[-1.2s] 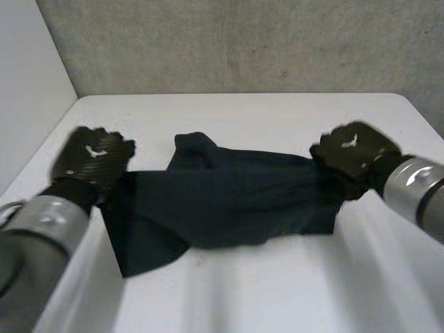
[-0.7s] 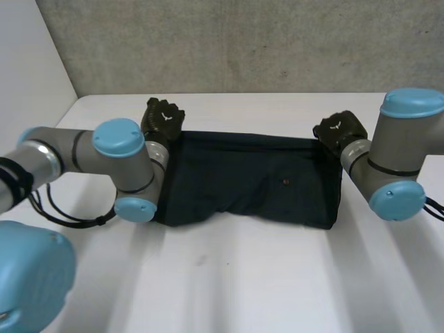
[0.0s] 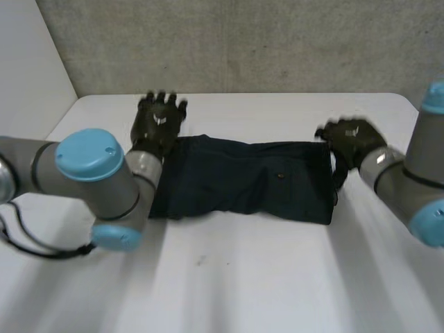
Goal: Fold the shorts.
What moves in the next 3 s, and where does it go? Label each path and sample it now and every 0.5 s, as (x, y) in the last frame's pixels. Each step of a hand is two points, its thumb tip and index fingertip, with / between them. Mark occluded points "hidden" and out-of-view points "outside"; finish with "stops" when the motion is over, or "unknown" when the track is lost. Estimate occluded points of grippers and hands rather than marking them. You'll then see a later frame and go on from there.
dark shorts: (244, 179) (239, 178) (239, 175) (289, 194) (273, 198) (258, 202) (248, 204)
left robot hand: (174, 150)/(183, 101) (157, 198)/(164, 163) (150, 185)/(160, 128) (142, 172)/(150, 108) (168, 188)/(178, 128) (195, 203)/(207, 149) (212, 212)/(224, 161)
right robot hand: (335, 187)/(318, 135) (324, 214)/(314, 178) (326, 201)/(319, 178) (364, 153)/(354, 139) (335, 173)/(328, 144) (306, 193)/(302, 149) (289, 205)/(286, 151)

